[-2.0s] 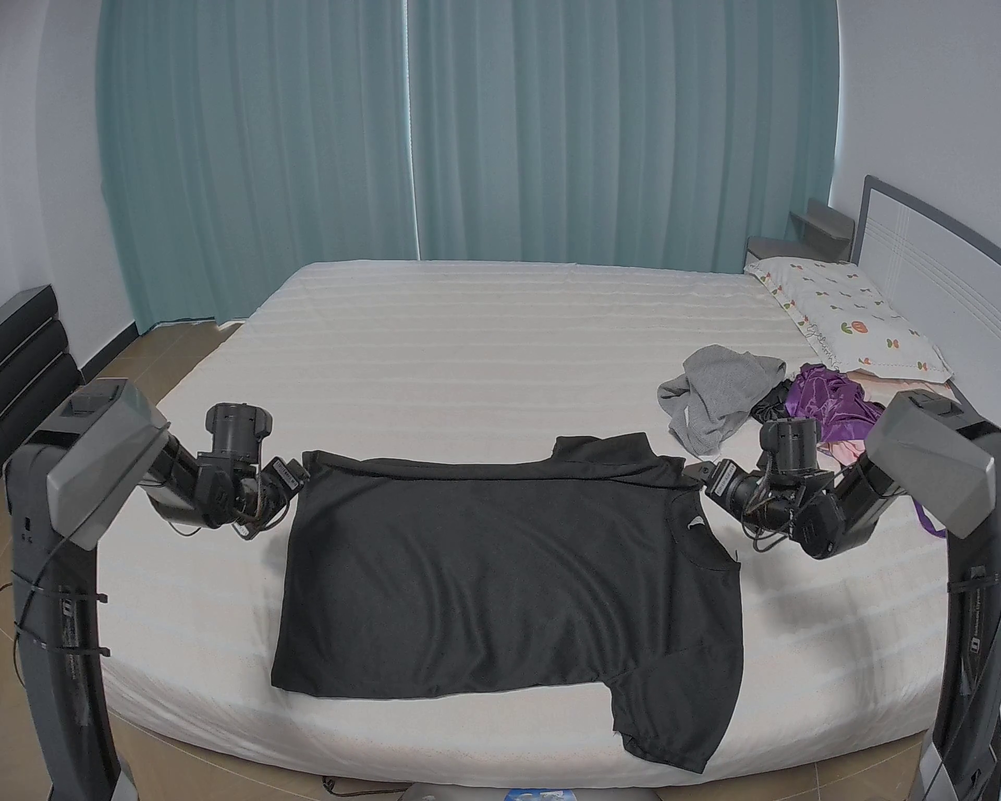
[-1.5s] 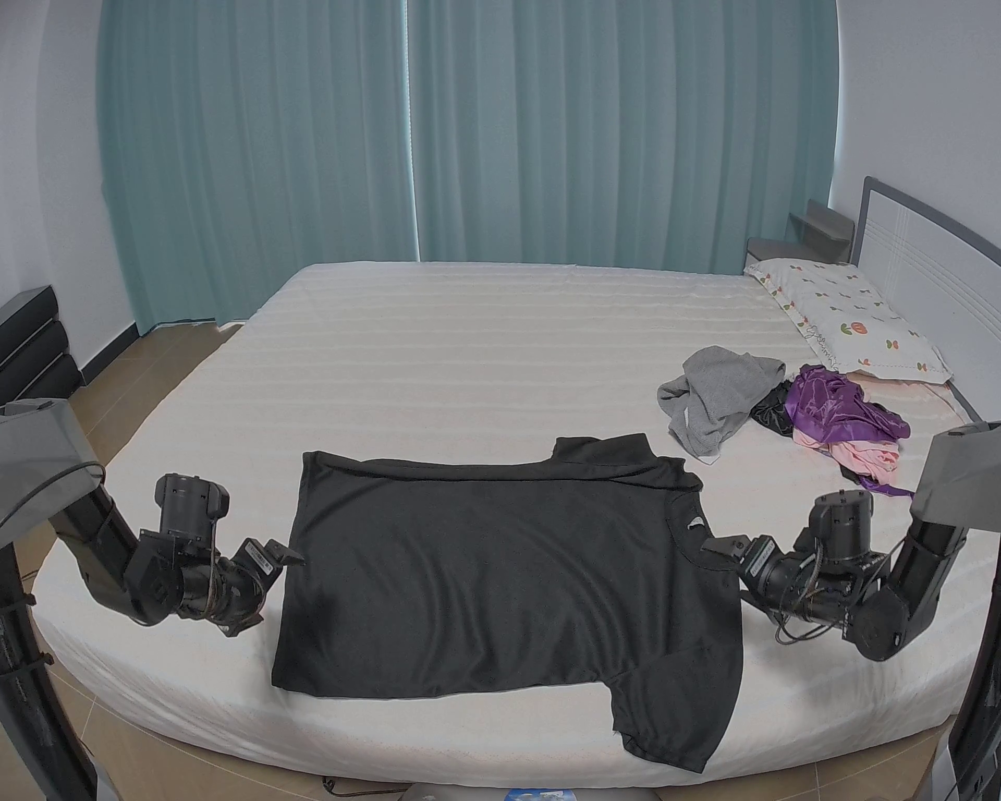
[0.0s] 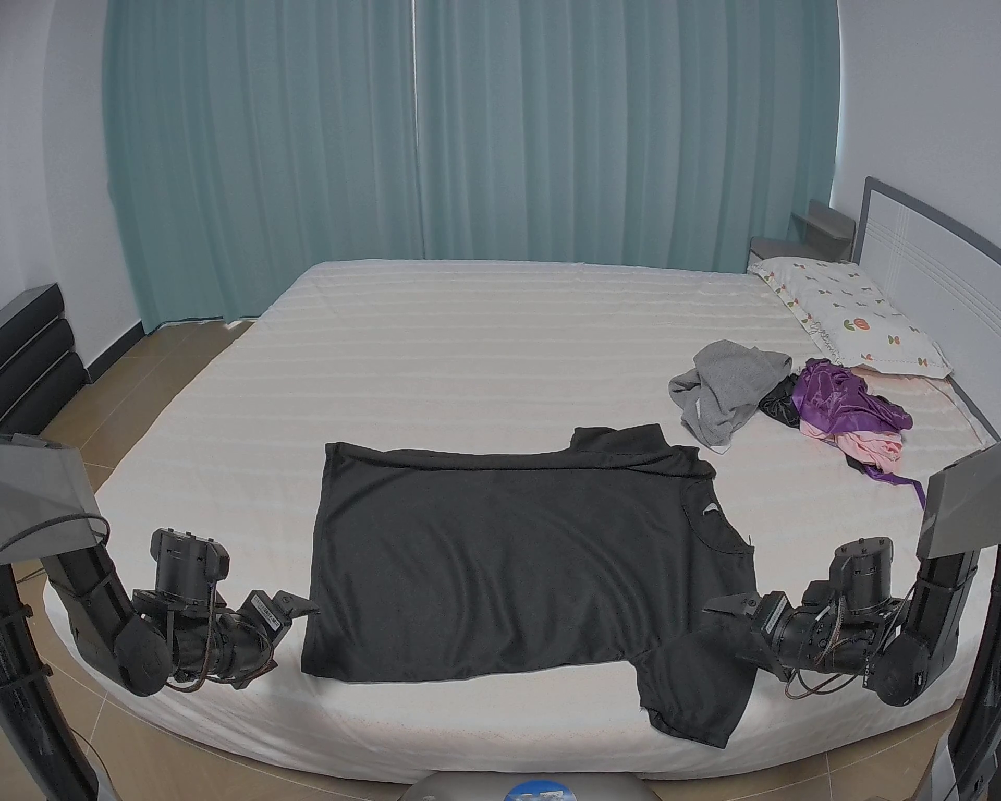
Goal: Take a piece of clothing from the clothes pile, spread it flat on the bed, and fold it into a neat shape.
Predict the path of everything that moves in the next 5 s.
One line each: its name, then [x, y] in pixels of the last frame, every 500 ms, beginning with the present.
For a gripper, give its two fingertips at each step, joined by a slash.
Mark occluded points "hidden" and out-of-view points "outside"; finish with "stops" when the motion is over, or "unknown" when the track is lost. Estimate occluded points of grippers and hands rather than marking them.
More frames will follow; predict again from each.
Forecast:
black T-shirt: [538, 568] [538, 546] [529, 540] [500, 543] [500, 544] [500, 544] [499, 544] [499, 544] [499, 545] [500, 547] [502, 554]
robot's left gripper: [275, 662]/[315, 611] [276, 664]/[316, 612] [282, 665]/[323, 613] [268, 648]/[309, 598] [262, 650]/[311, 610] [270, 640]/[301, 612] [272, 638]/[274, 636] [263, 635]/[265, 632] [263, 635]/[265, 632] [259, 638]/[262, 635] [239, 643]/[242, 641]
robot's right gripper: [708, 607]/[739, 652] [708, 608]/[739, 653] [708, 602]/[739, 647] [705, 606]/[736, 650] [703, 612]/[734, 655] [699, 618]/[731, 660] [701, 628]/[738, 665] [680, 638]/[725, 666] [671, 637]/[709, 657] [716, 653]/[719, 655] [734, 671]/[737, 673]

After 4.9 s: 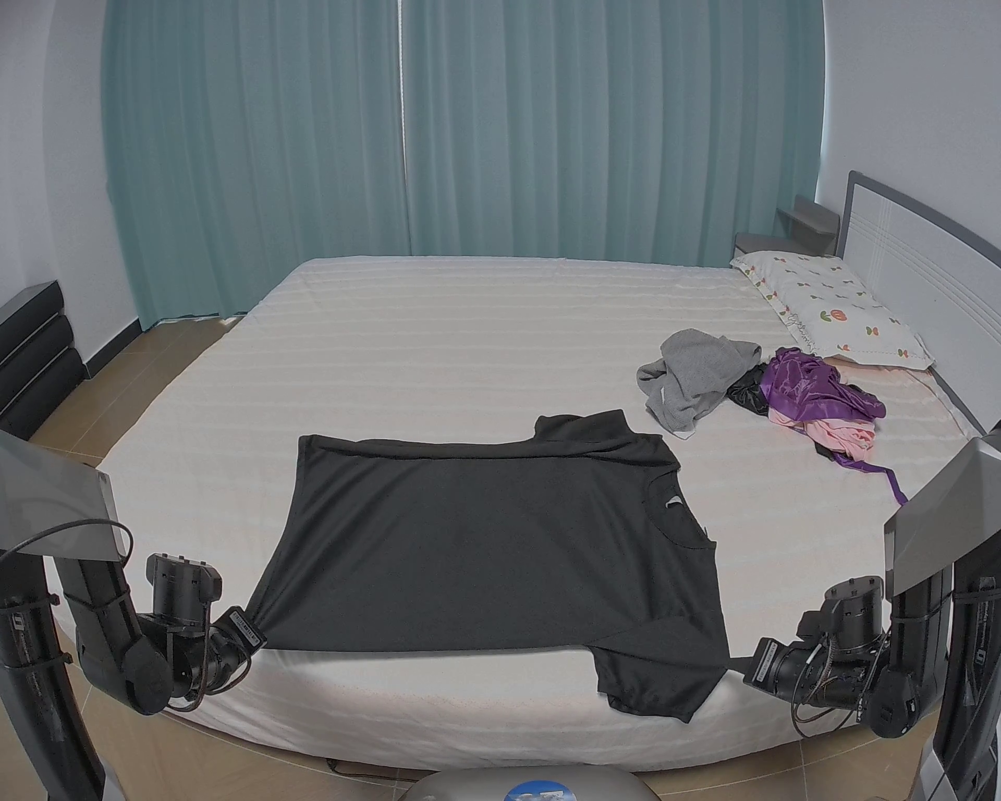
robot's left gripper: [245, 643]/[248, 640] [229, 662]/[232, 661] [234, 665]/[236, 663] [239, 664]/[242, 662] [240, 662]/[243, 660] [241, 661]/[244, 659] [241, 659]/[244, 658] [242, 660]/[245, 658] stops
robot's right gripper: [732, 664]/[734, 666] [734, 691]/[737, 692] [701, 636]/[743, 652] [682, 600]/[727, 622] [703, 571]/[706, 573] [690, 555]/[715, 570] [697, 586]/[740, 609] [672, 640]/[719, 654] [663, 632]/[703, 644] [693, 647]/[695, 647] [708, 657]/[710, 658]

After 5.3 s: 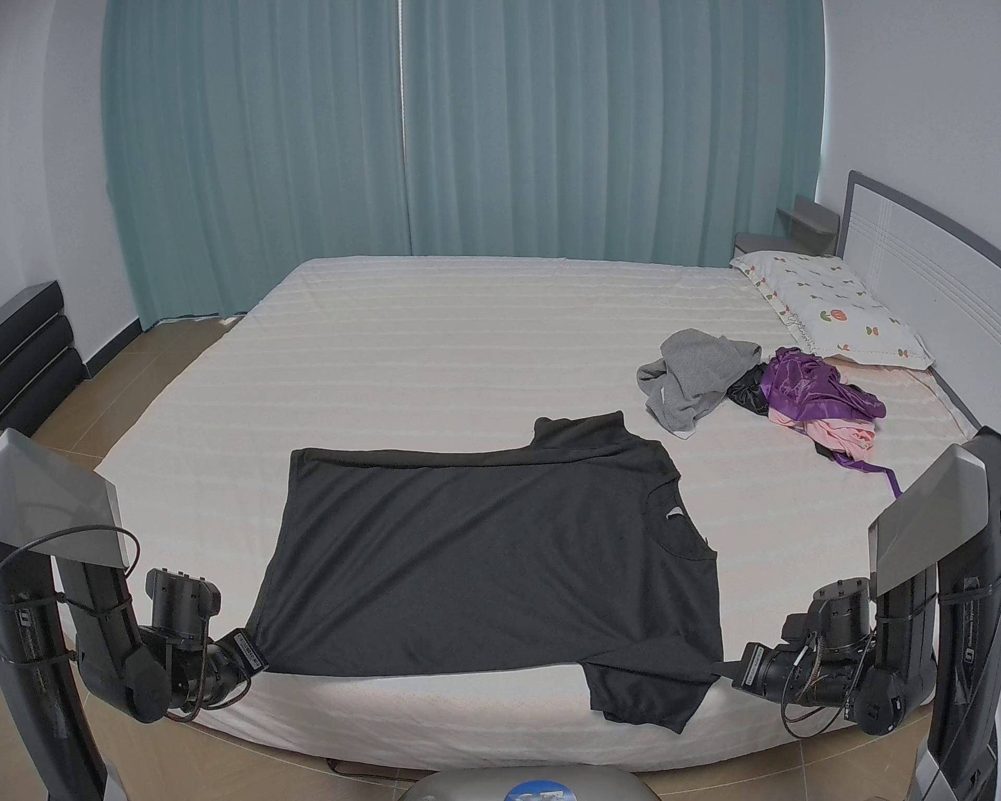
black T-shirt: [500, 566] [503, 576] [505, 586] [506, 598] [504, 613] [503, 623] [502, 625] [499, 610] [496, 591] stops
robot's left gripper: [247, 663]/[250, 661] [239, 664]/[242, 662] [233, 670]/[236, 668] [226, 686]/[230, 685] [219, 722]/[223, 722] [214, 733]/[218, 733] [211, 747]/[215, 748] [210, 681]/[214, 681] [210, 638]/[213, 636] [214, 631]/[217, 630] [225, 617]/[229, 615]
robot's right gripper: [715, 669]/[718, 670] [727, 671]/[729, 672] [743, 708]/[746, 709] [752, 726]/[755, 726] [758, 732]/[762, 732] [765, 742]/[768, 742] [770, 748]/[774, 747] [767, 684]/[770, 684] [764, 622]/[767, 623] [762, 607]/[765, 607] [746, 583]/[749, 584]

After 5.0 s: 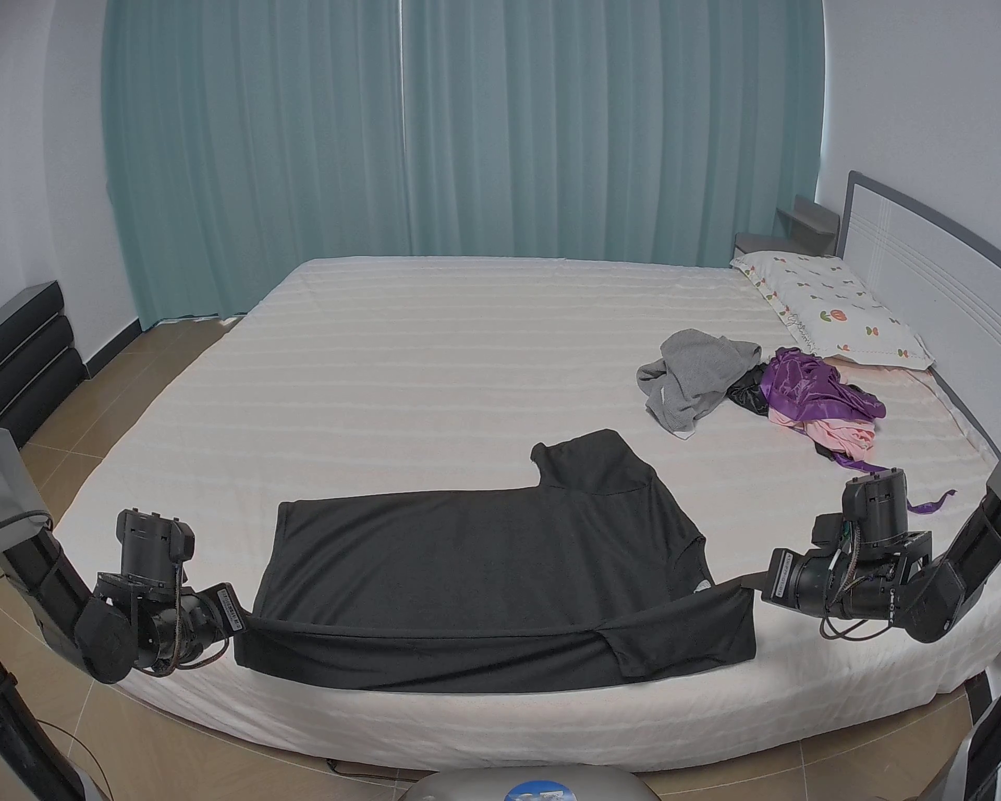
robot's left gripper: [225, 616]/[229, 615] [217, 628]/[220, 627] [208, 628]/[212, 627] [223, 612]/[226, 611] [243, 597]/[246, 595] [260, 595]/[263, 593] [228, 610]/[282, 578] [196, 626]/[246, 584] [205, 643]/[250, 594] [216, 660]/[259, 610] [222, 662]/[266, 613]
robot's right gripper: [746, 582]/[749, 583] [758, 599]/[761, 600] [759, 597]/[762, 599] [750, 576]/[753, 577] [726, 566]/[729, 568] [708, 577]/[712, 579] [698, 555]/[742, 587] [737, 573]/[779, 608] [736, 588]/[773, 628] [725, 616]/[766, 652] [725, 622]/[766, 658]

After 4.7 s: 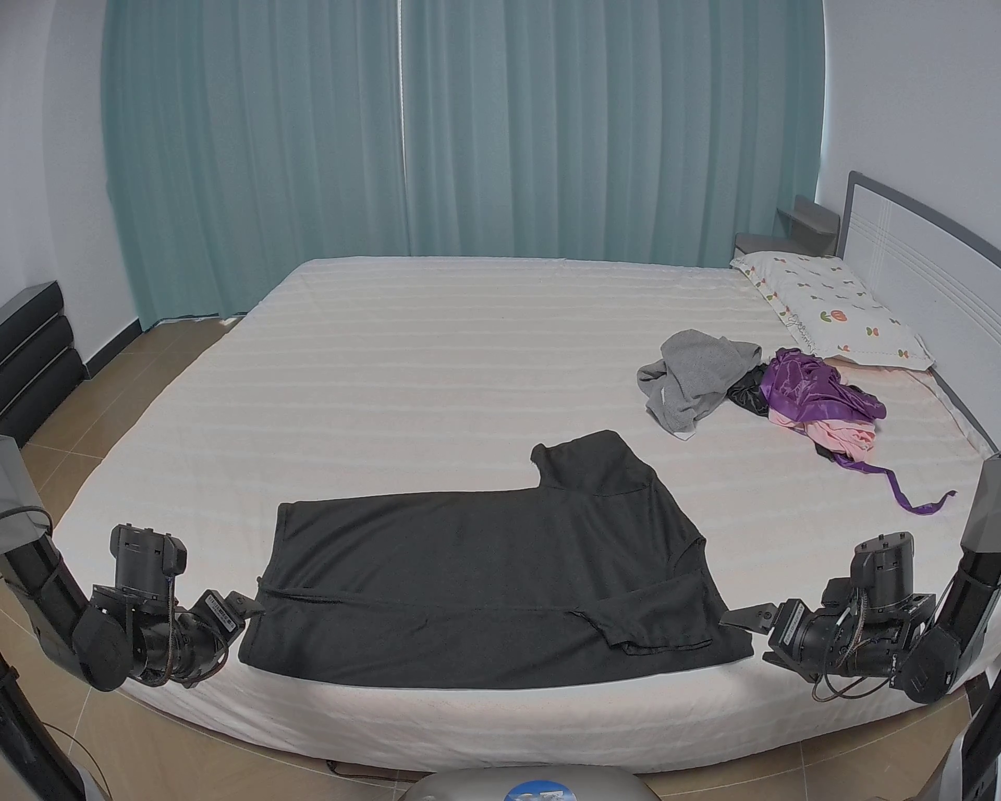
black T-shirt: [496, 584] [497, 595] [497, 602] [499, 601] [503, 603] [509, 614] [510, 635] stops
robot's left gripper: [217, 662]/[261, 612] [230, 664]/[273, 614] [232, 664]/[274, 612] [237, 665]/[278, 611] [237, 665]/[278, 611] [241, 660]/[281, 604] [246, 646]/[293, 597] [256, 651]/[291, 621] [261, 644]/[264, 642] stops
robot's right gripper: [725, 619]/[766, 655] [725, 623]/[765, 658] [722, 628]/[763, 663] [720, 631]/[762, 665] [717, 635]/[759, 669] [717, 631]/[760, 665] [718, 629]/[761, 664] [717, 631]/[760, 665] [714, 629]/[759, 656] [706, 638]/[751, 641] [692, 631]/[734, 635]

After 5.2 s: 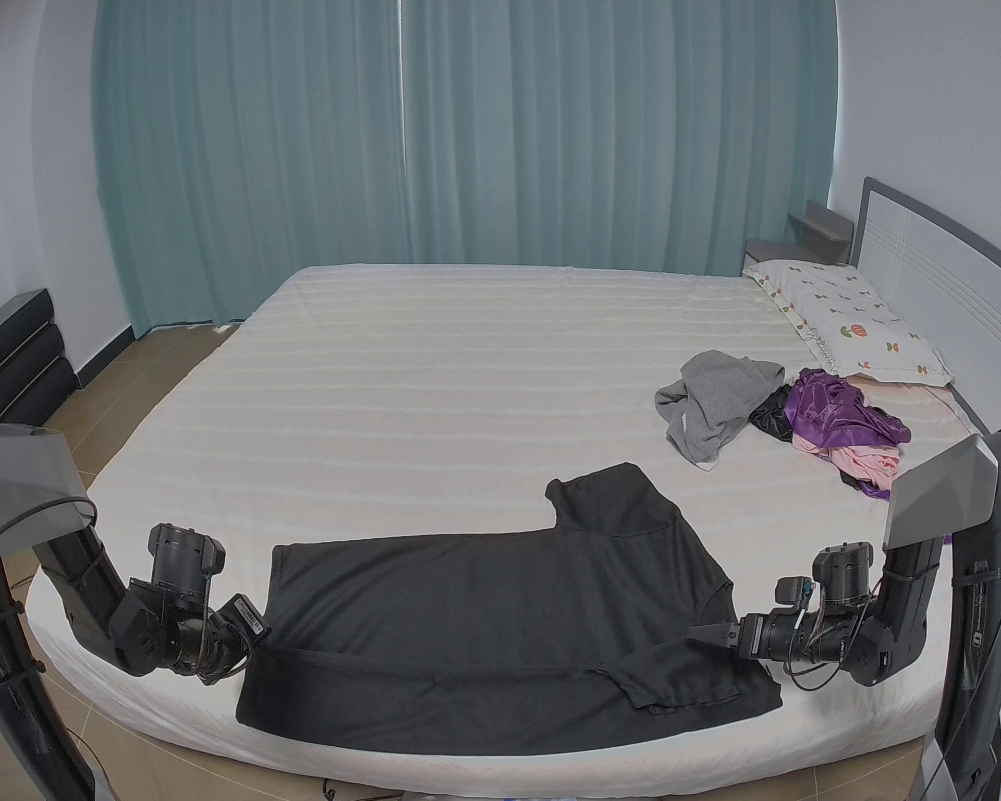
robot's left gripper: [255, 643]/[258, 641] [254, 643]/[257, 640] [244, 645]/[246, 642] [223, 648]/[226, 645] [210, 683]/[213, 681] [202, 696]/[205, 694] [213, 688]/[217, 686] [227, 667]/[230, 664] [234, 659]/[237, 656] [247, 657]/[250, 655] [229, 678]/[279, 641]
robot's right gripper: [690, 632]/[731, 635] [719, 640]/[721, 640] [739, 642]/[742, 641] [761, 676]/[763, 676] [798, 657]/[800, 656] [797, 684]/[799, 684] [797, 677]/[799, 677] [777, 647]/[779, 646] [754, 633]/[756, 633] [741, 623]/[744, 623] [716, 632]/[750, 636]

